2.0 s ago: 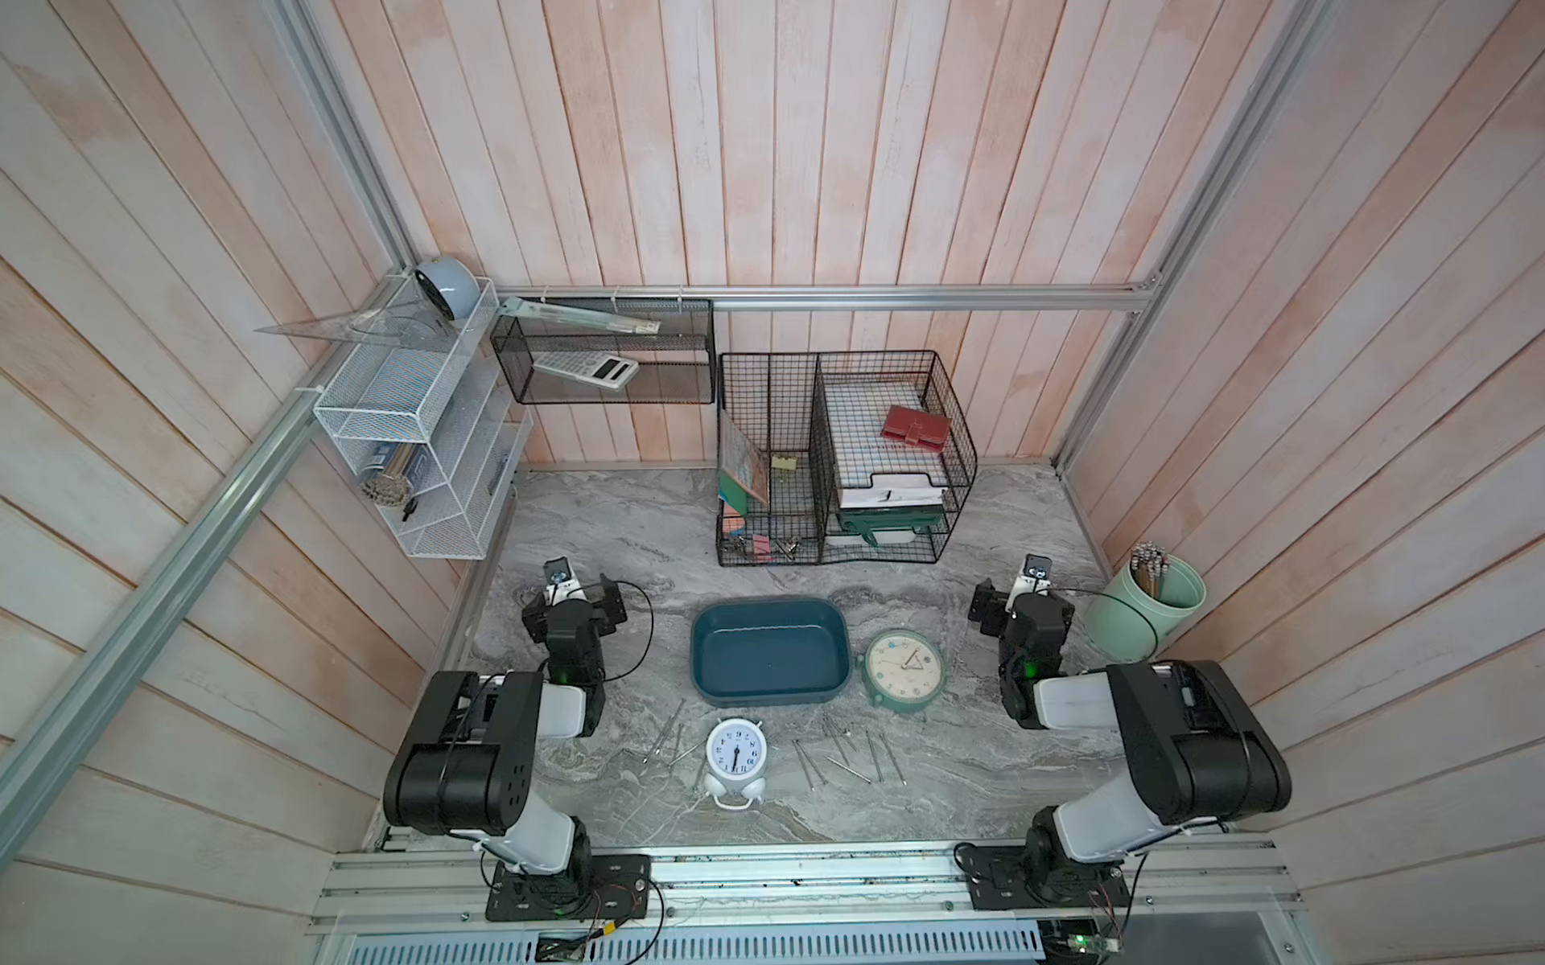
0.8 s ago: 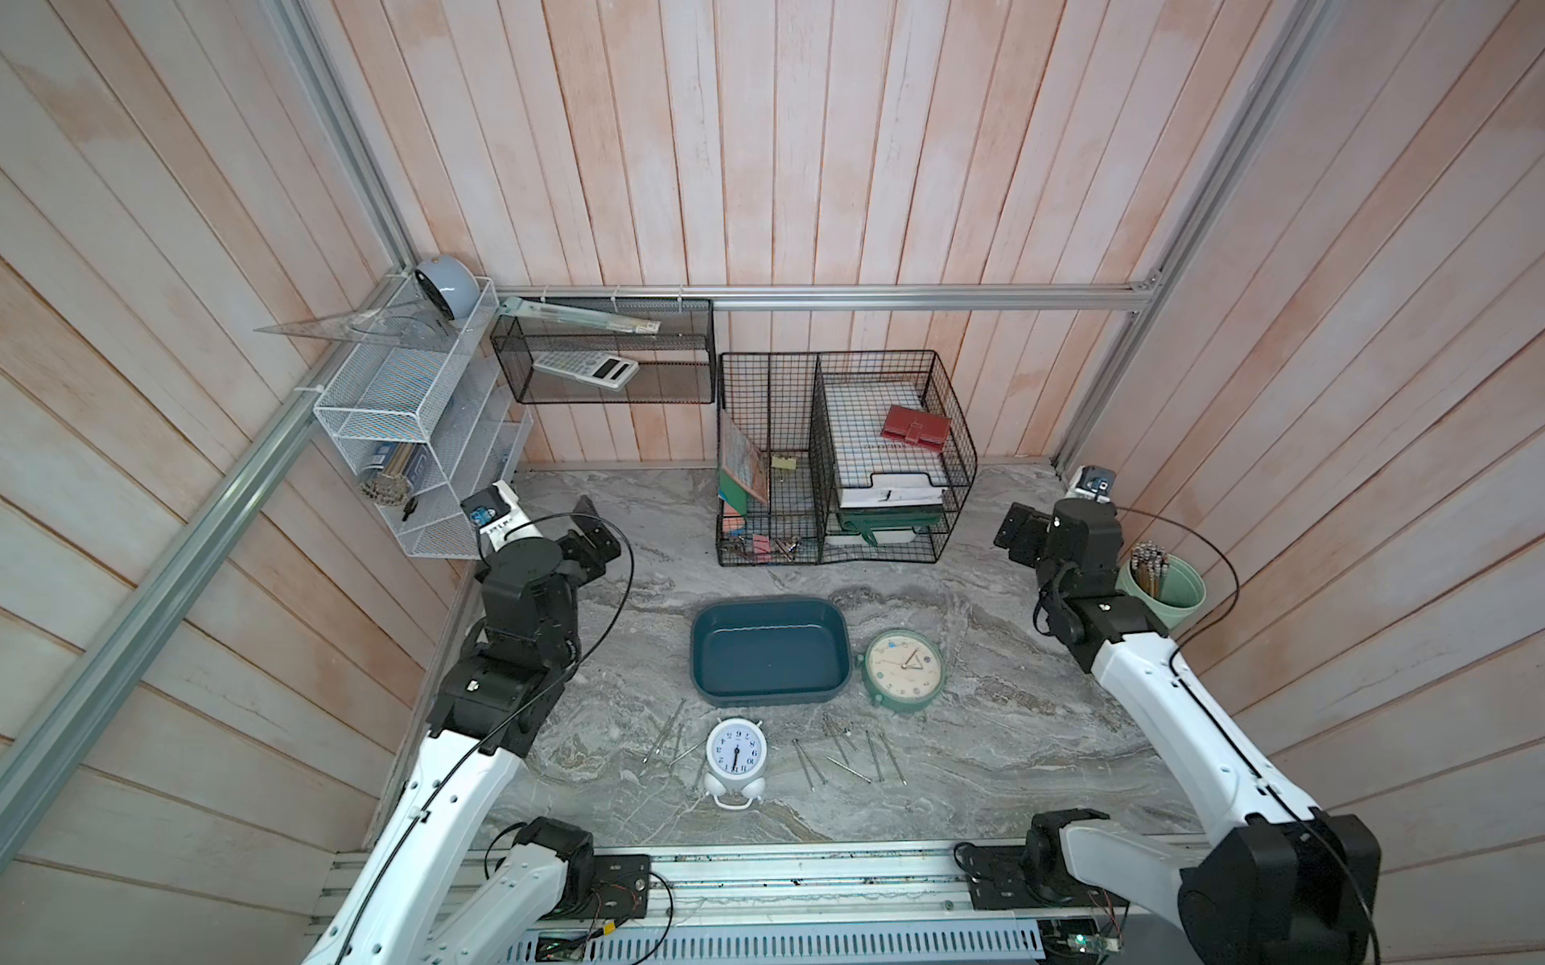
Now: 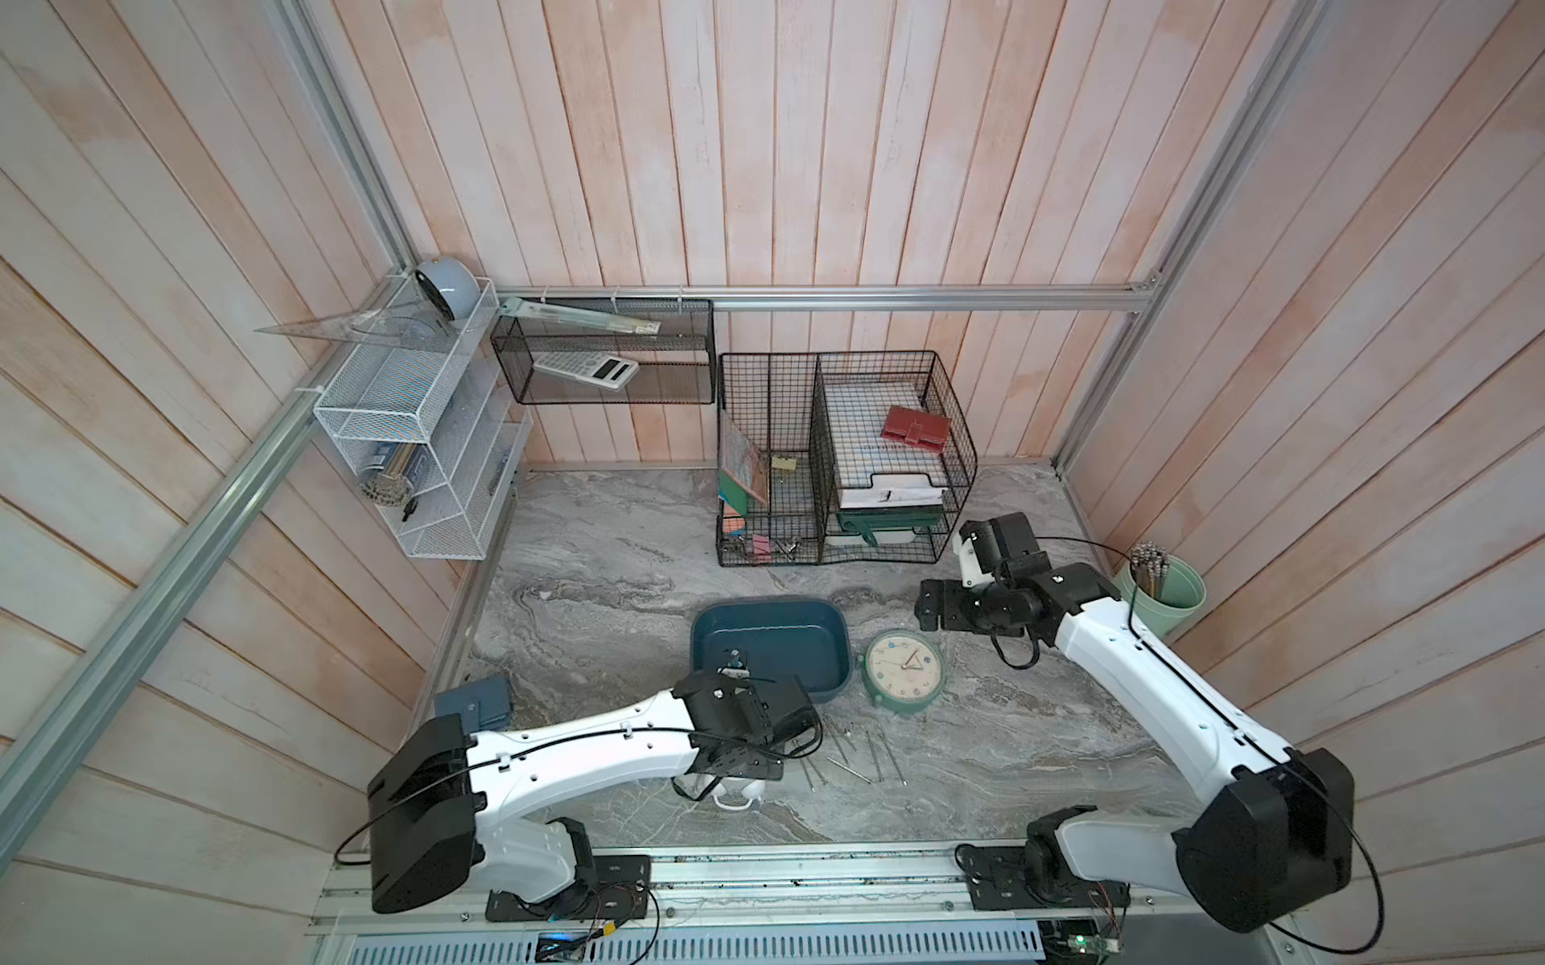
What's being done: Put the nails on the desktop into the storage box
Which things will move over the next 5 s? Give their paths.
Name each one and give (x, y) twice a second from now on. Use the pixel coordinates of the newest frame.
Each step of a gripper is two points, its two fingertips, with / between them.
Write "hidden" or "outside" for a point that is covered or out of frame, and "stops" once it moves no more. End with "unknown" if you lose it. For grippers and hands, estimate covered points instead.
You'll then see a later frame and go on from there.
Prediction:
green round clock: (903, 668) (903, 668) (905, 666) (910, 634) (912, 614) stops
white alarm clock: (736, 760) (736, 760) (736, 760) (734, 762) (734, 762) (734, 762) (732, 761) (699, 747) (641, 688) (611, 652) (608, 649)
left gripper: (719, 743)/(772, 743) (715, 753)/(772, 753) (712, 753)/(770, 753) (708, 755)/(768, 755) (706, 755)/(766, 755) (705, 755)/(765, 755) (703, 753)/(763, 753) (672, 737)/(732, 738) (614, 676)/(672, 677) (585, 641)/(640, 640) (620, 622)/(668, 621)
right gripper: (922, 593)/(929, 625) (903, 707)/(915, 731) (874, 697)/(903, 714) (897, 670)/(920, 680) (915, 646)/(935, 656) (925, 632)/(944, 642) (925, 632)/(944, 642) (925, 632)/(944, 642) (917, 631)/(944, 642) (905, 646)/(938, 658) (900, 684)/(930, 691)

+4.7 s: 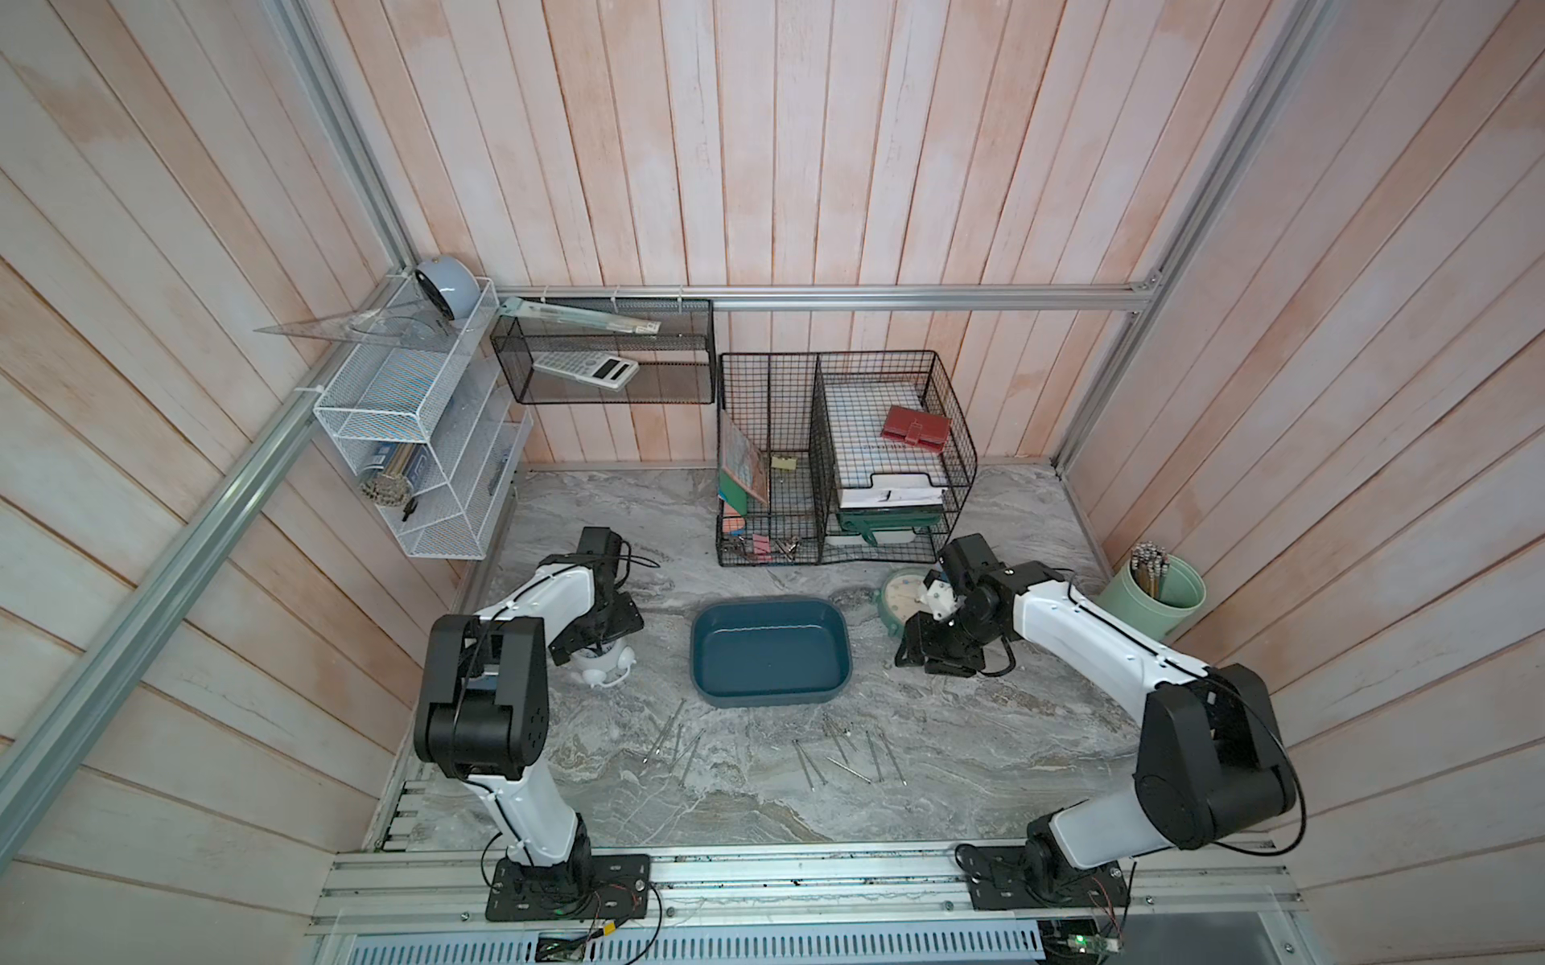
steel nail: (891, 758) (891, 758) (891, 758) (891, 758) (891, 758) (891, 758) (891, 758) (896, 758) (886, 724) (841, 671) (806, 660)
left gripper: (582, 639)/(637, 637) (645, 611)/(689, 610) (686, 599)/(720, 599) (690, 609)/(722, 609) (690, 614)/(722, 614) (687, 628)/(720, 628) (686, 644)/(713, 644) (687, 651)/(703, 651) stops
right gripper: (900, 656)/(934, 668) (899, 703)/(927, 706) (894, 740)/(916, 737) (883, 758)/(902, 753) (881, 758)/(899, 753) (884, 758)/(897, 754) (886, 758)/(896, 755) (892, 759)/(901, 756) (881, 725)/(891, 723) (836, 669)/(846, 666) (805, 655)/(821, 653)

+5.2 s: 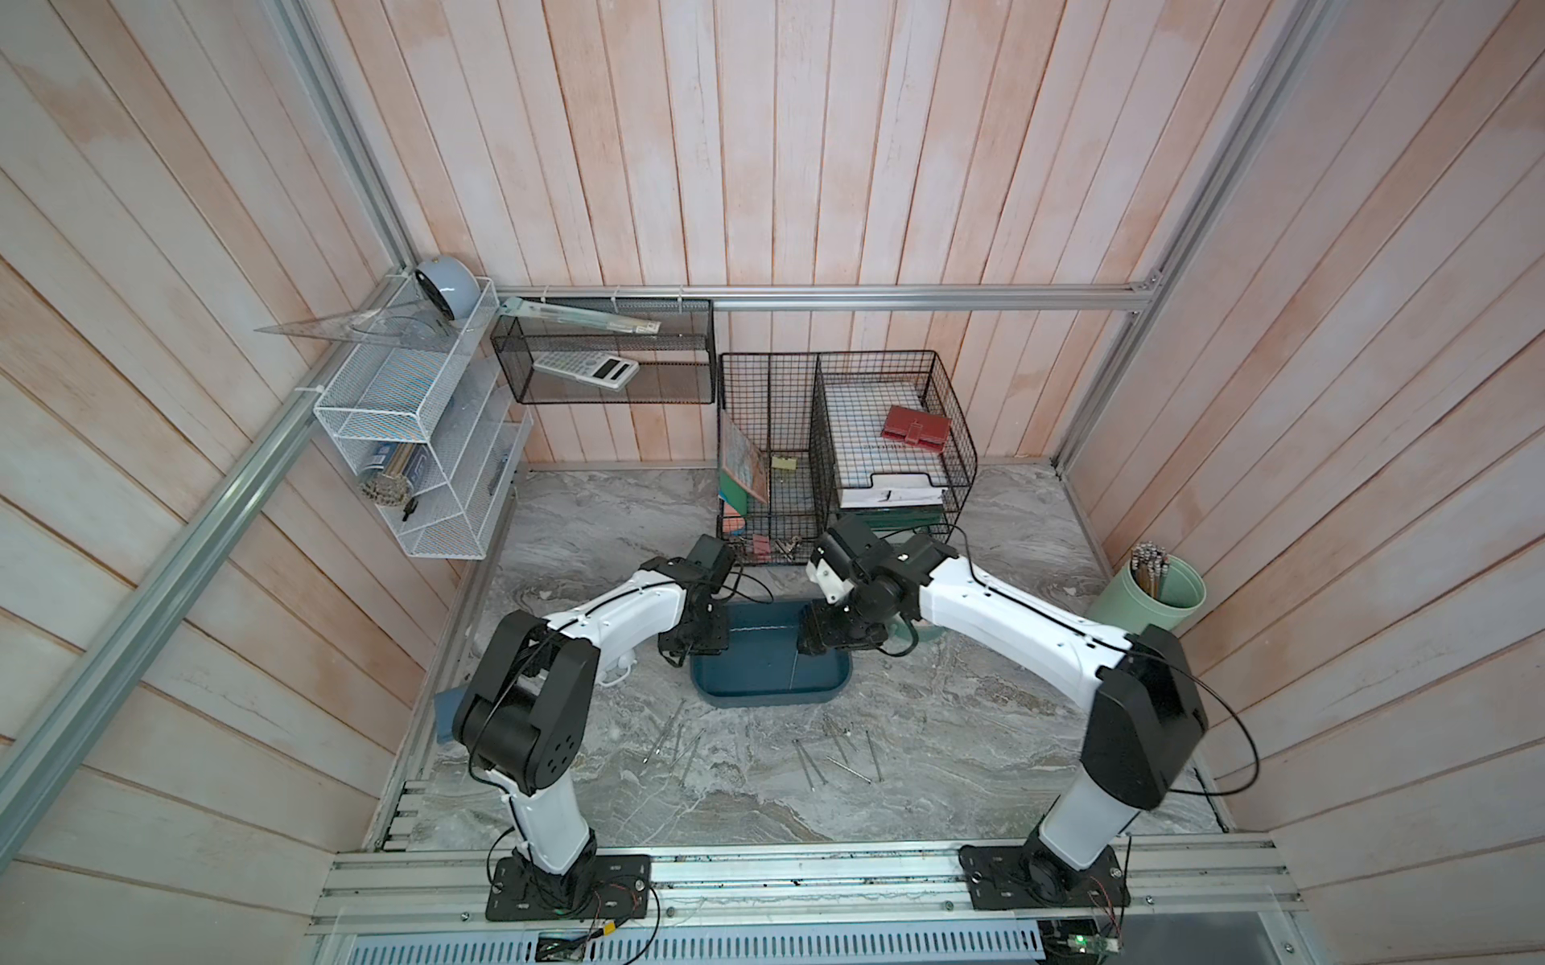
steel nail: (799, 656) (799, 656) (799, 656) (794, 656) (794, 656) (794, 656) (794, 656) (786, 654) (774, 650) stops
steel nail: (874, 755) (874, 755) (874, 755) (874, 755) (874, 755) (862, 734) (828, 682) (803, 656) (788, 648) stops
left gripper: (688, 651)/(700, 651) (688, 651)/(700, 651) (688, 651)/(700, 651) (686, 651)/(698, 651) (686, 651)/(698, 651) (685, 651)/(697, 651) (684, 650)/(696, 650) (678, 643)/(690, 643) (670, 632)/(682, 632) stops
right gripper: (802, 651)/(821, 649) (903, 741)/(922, 736) (869, 755)/(888, 750) (867, 762)/(881, 758) (869, 762)/(879, 760) (858, 738)/(867, 736) (823, 678)/(832, 675) (822, 665)/(835, 666) (853, 707)/(870, 713) (853, 772)/(868, 777) (846, 778)/(858, 775)

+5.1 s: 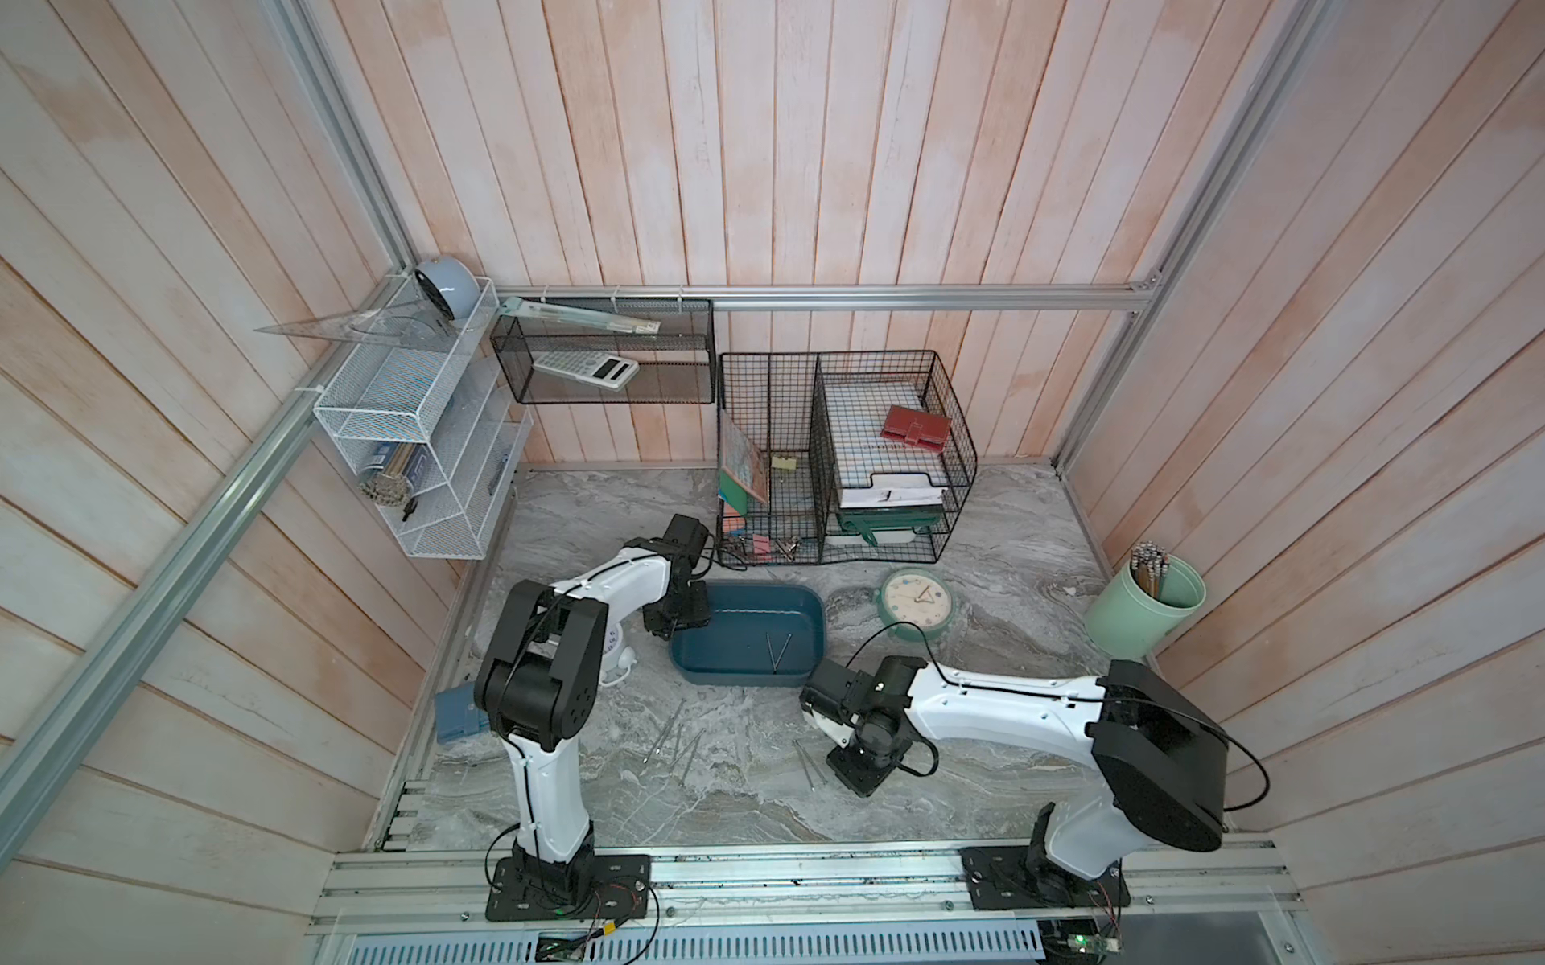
right gripper: (845, 777)/(857, 772) (846, 777)/(855, 772) (847, 777)/(855, 772) (834, 716)/(842, 712) (790, 654)/(799, 652) (799, 698)/(812, 696) (819, 758)/(836, 754) (810, 776)/(826, 769) (804, 772)/(818, 765) stops

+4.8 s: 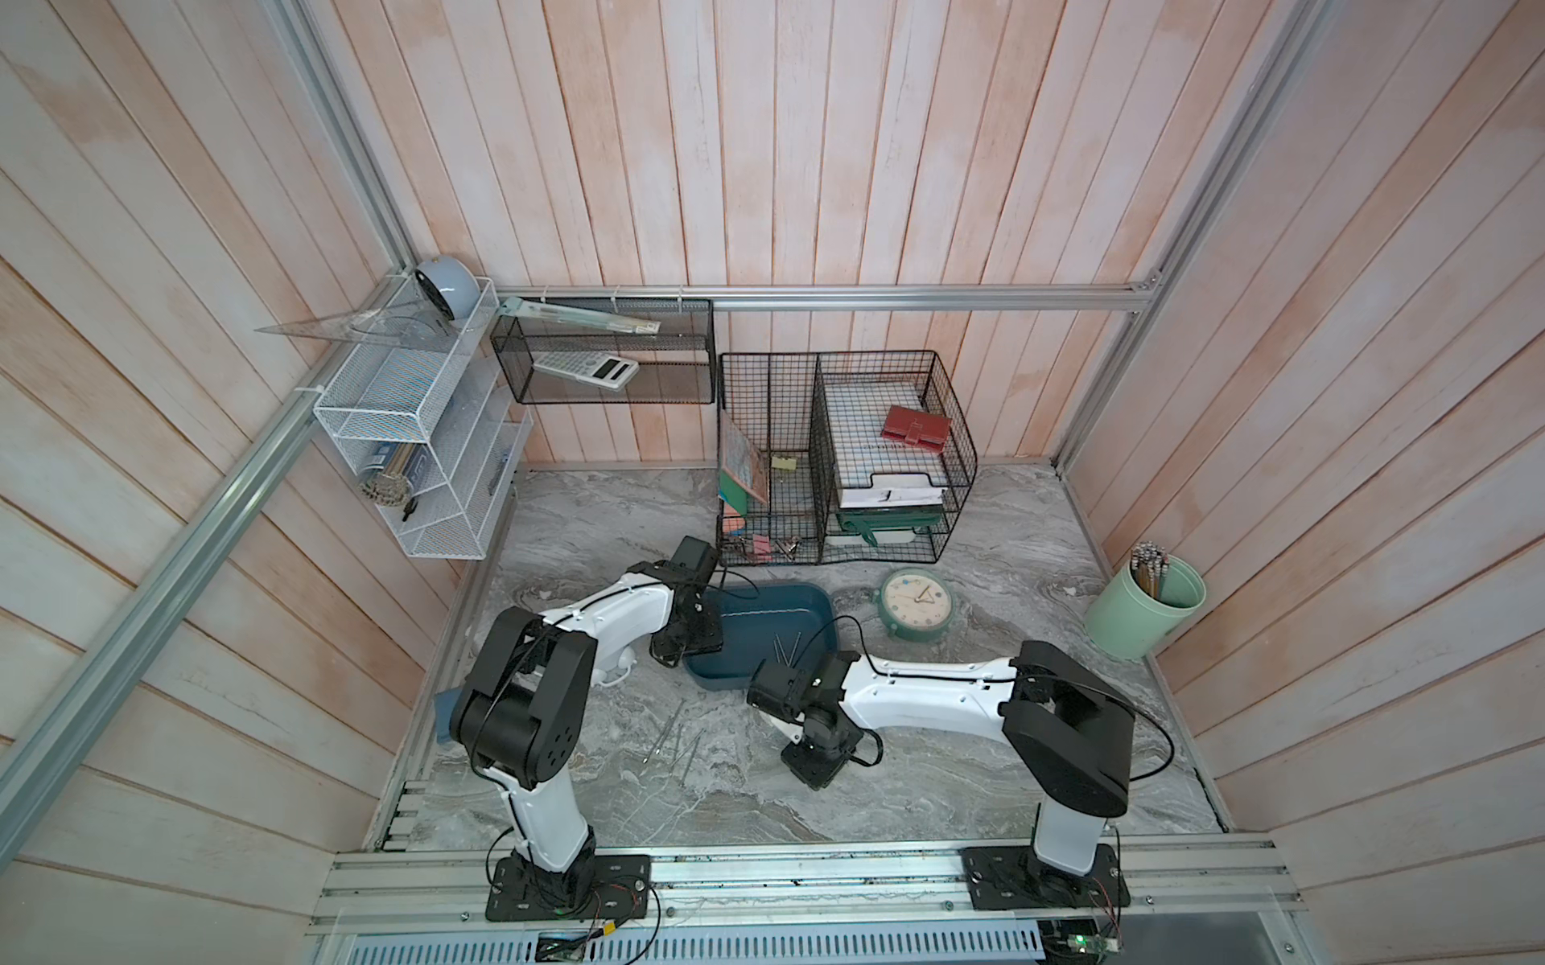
right gripper: (806, 770)/(814, 765) (806, 770)/(814, 765) (807, 752)/(815, 747) (799, 698)/(807, 693) (792, 692)/(805, 687) (802, 751)/(818, 746) (796, 764)/(810, 759) (795, 768)/(806, 763) (808, 735)/(818, 731) (822, 703)/(830, 698) (815, 672)/(825, 668)

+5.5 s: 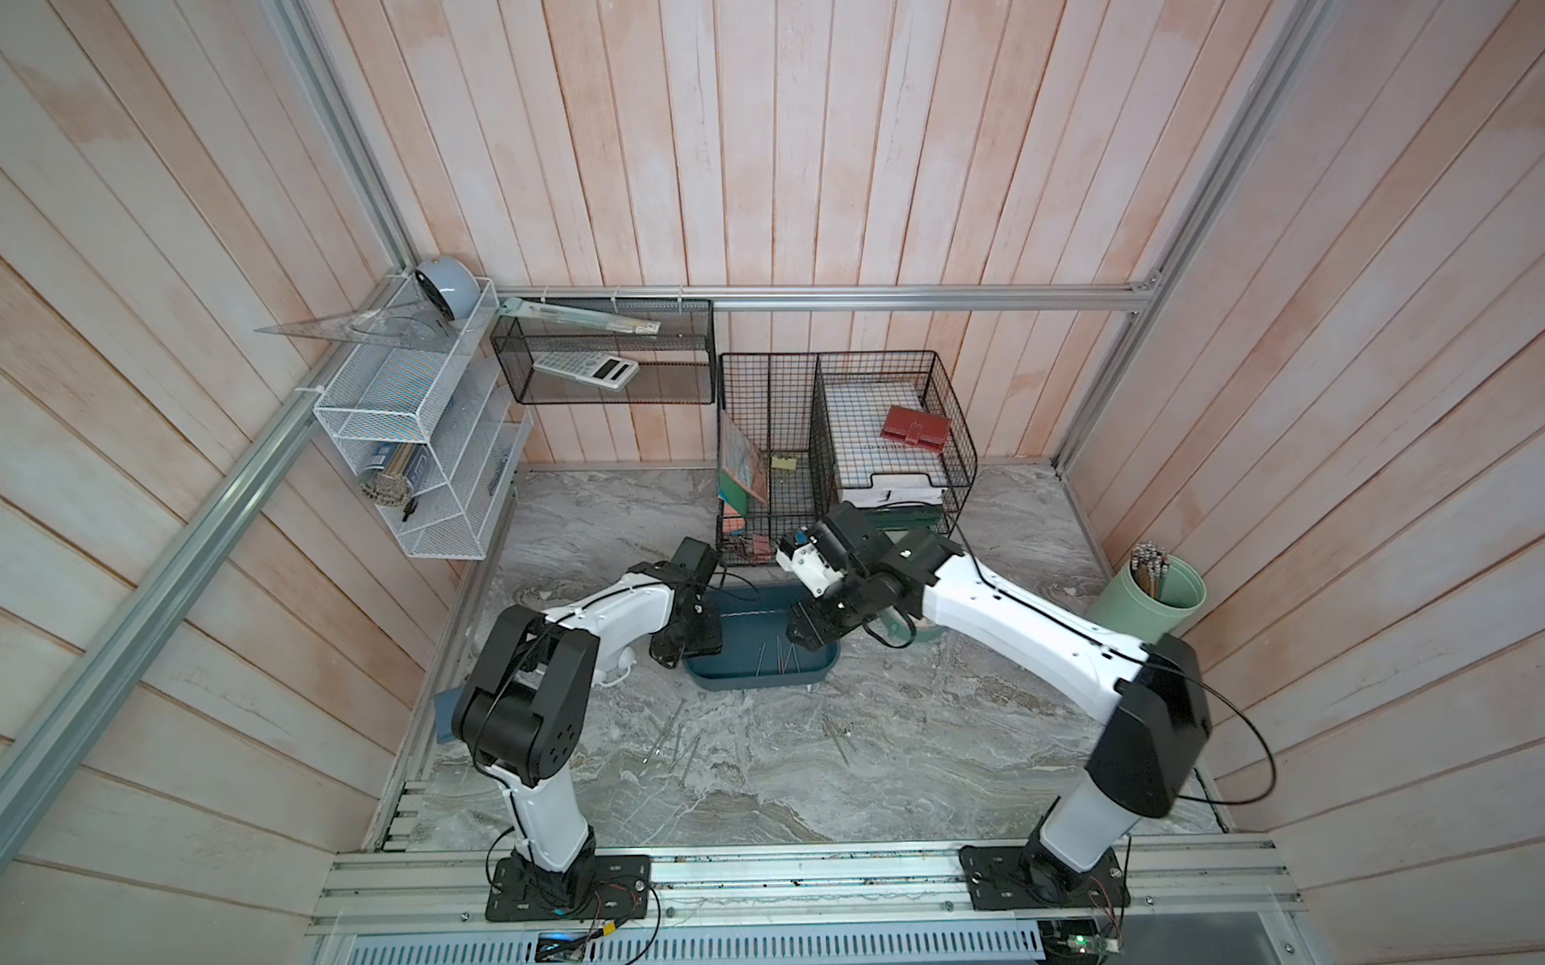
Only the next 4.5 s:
right gripper: (794, 642)/(809, 639) (820, 696)/(834, 691) (845, 750)/(859, 743) (841, 746)/(854, 739) (837, 742)/(849, 735) (839, 743)/(849, 737) (842, 745)/(850, 741) (853, 748)/(860, 743) (878, 754)/(885, 749) (823, 691)/(832, 686)

